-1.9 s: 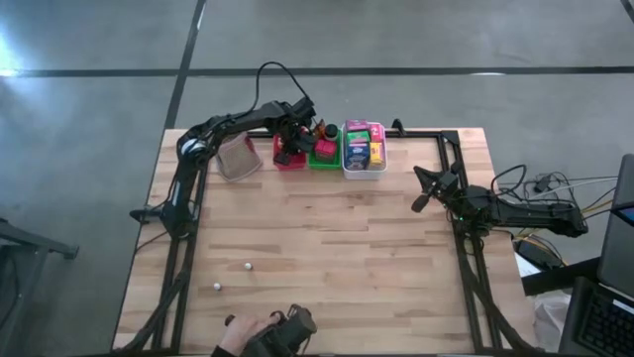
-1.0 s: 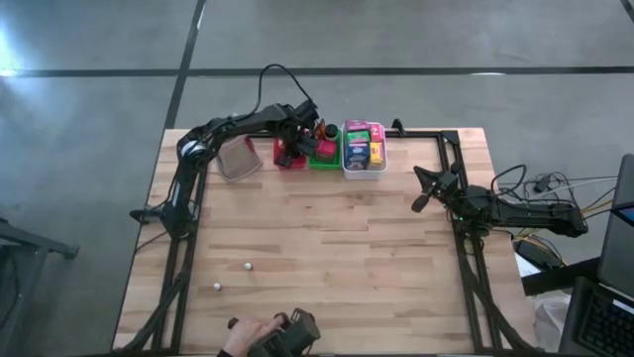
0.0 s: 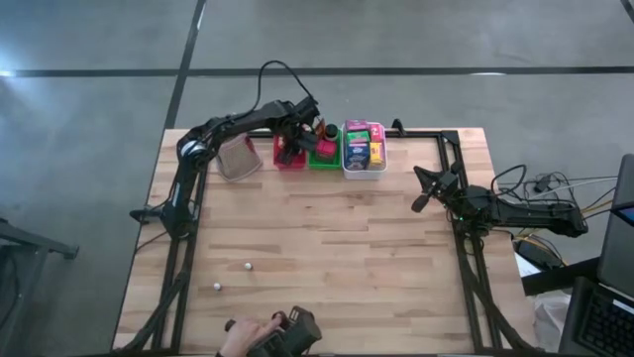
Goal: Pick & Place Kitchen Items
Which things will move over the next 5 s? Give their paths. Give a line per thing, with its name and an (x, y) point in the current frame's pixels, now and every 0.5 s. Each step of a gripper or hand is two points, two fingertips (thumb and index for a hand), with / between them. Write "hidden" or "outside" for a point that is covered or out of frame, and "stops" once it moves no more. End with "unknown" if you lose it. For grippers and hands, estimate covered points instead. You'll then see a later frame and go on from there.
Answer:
human hand: (265, 338)/(280, 317) (262, 347)/(276, 325) (271, 355)/(274, 347) outside outside outside outside outside outside outside outside
robot's left gripper: (304, 143)/(301, 149) (302, 139)/(300, 145) (304, 142)/(302, 149) (281, 160)/(281, 167) (253, 179)/(254, 187) (232, 199)/(234, 207) (235, 216)/(235, 224) (236, 230)/(235, 237) (245, 247)/(243, 254) (250, 246)/(248, 253) (252, 244)/(251, 251)

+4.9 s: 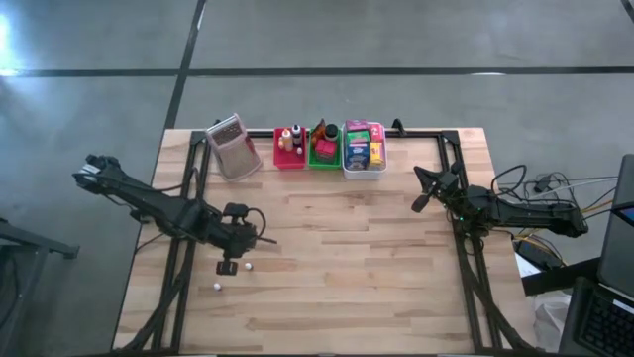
robot's left gripper: (251, 245)/(250, 252) (256, 249)/(255, 256) (251, 252)/(250, 263) (251, 261)/(251, 272) (250, 266)/(250, 277) (252, 268)/(252, 278) (254, 266)/(254, 275) (253, 266)/(254, 272) (261, 259)/(261, 265) (282, 222)/(284, 227) (291, 182)/(294, 186)

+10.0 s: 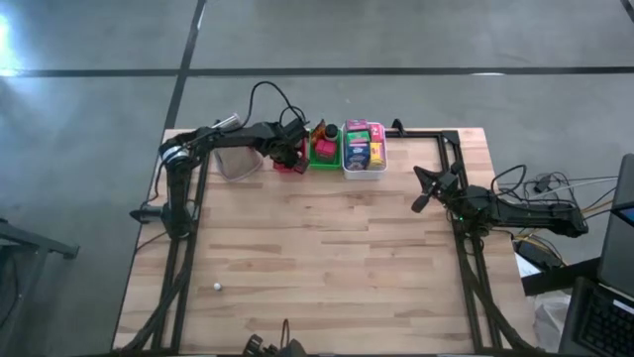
robot's left gripper: (291, 159)/(295, 162) (291, 159)/(295, 161) (290, 159)/(296, 163) (291, 157)/(297, 160) (291, 151)/(297, 155) (292, 153)/(299, 158) (274, 199)/(278, 207) (240, 244)/(247, 250) (219, 281)/(226, 285) (211, 286)/(218, 291) (213, 291)/(220, 295)

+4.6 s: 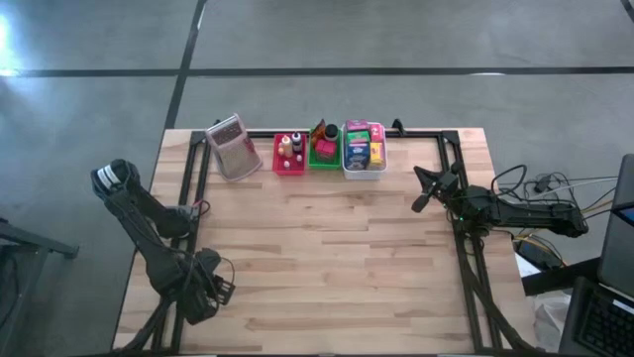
robot's left gripper: (210, 288)/(218, 292) (213, 291)/(220, 295) (213, 291)/(221, 295) (214, 294)/(221, 298) (214, 294)/(220, 297) (219, 290)/(224, 293) (253, 257)/(257, 260) (283, 198)/(287, 201) (295, 165)/(299, 168) (297, 157)/(302, 159) (294, 154)/(300, 155)

